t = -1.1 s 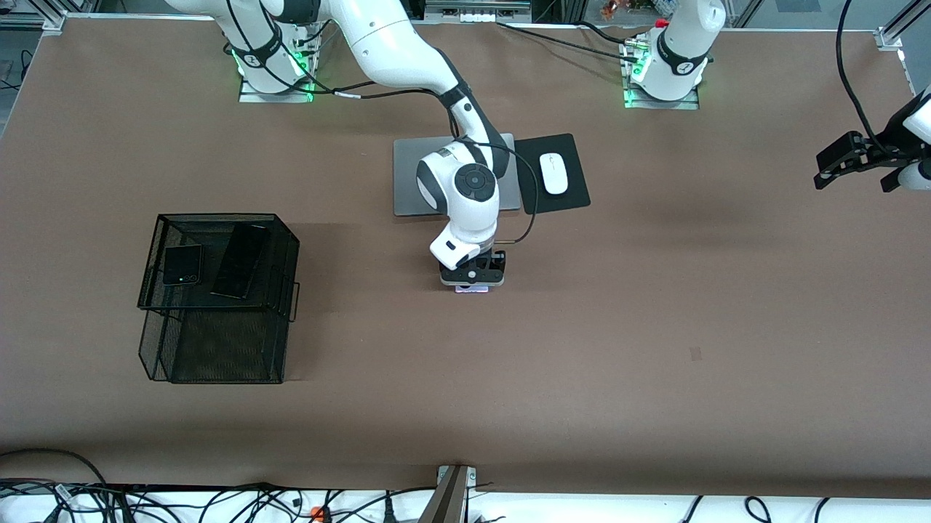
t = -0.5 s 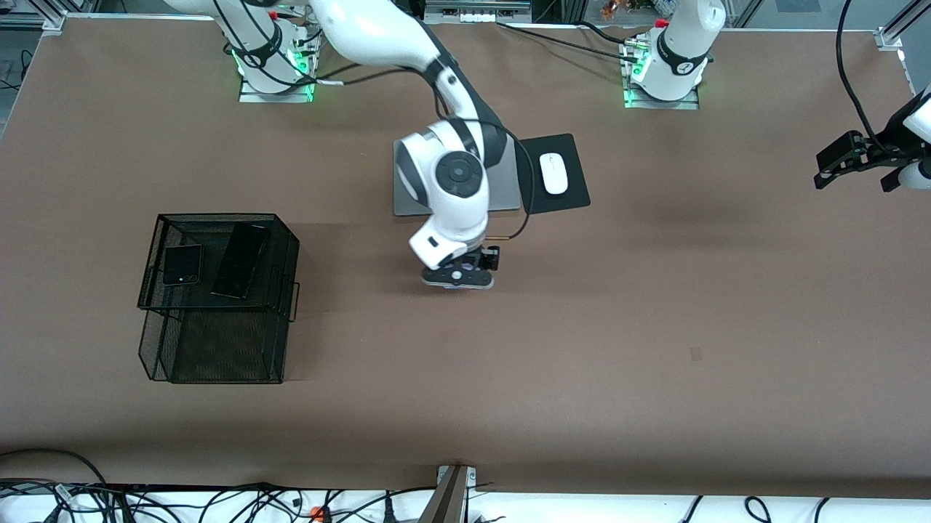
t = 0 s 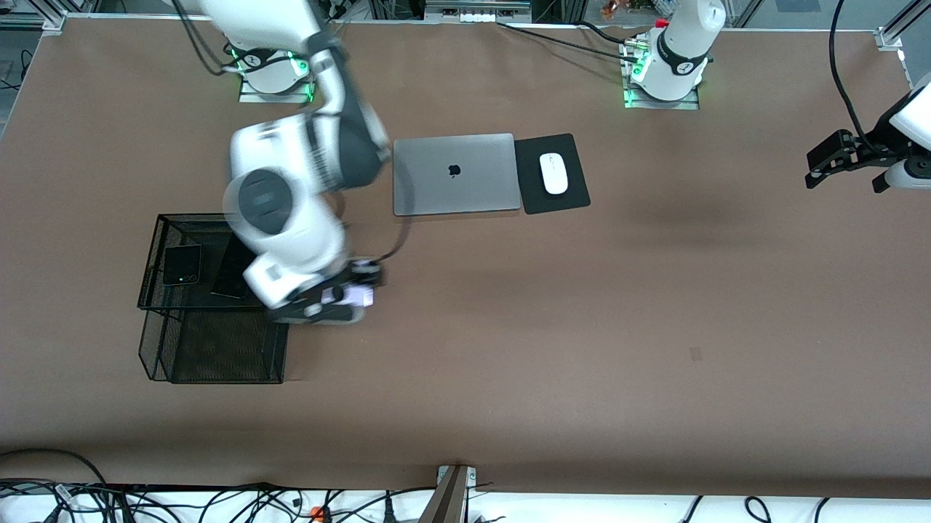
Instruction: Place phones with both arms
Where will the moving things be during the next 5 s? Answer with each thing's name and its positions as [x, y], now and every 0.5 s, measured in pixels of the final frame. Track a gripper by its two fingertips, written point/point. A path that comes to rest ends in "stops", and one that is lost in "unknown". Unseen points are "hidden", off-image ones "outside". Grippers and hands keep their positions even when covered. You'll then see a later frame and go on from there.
lavender folding phone: [352, 289] [239, 323] [196, 343] [215, 348] stops
robot's right gripper: [327, 284]/[368, 286] [177, 327]/[220, 323] [176, 346]/[214, 343] [199, 350]/[237, 348] [174, 337]/[217, 335] [156, 307]/[205, 302] [123, 261]/[178, 256] [95, 208]/[152, 204] [67, 199]/[125, 197] [56, 182]/[116, 186] [56, 180]/[115, 184]

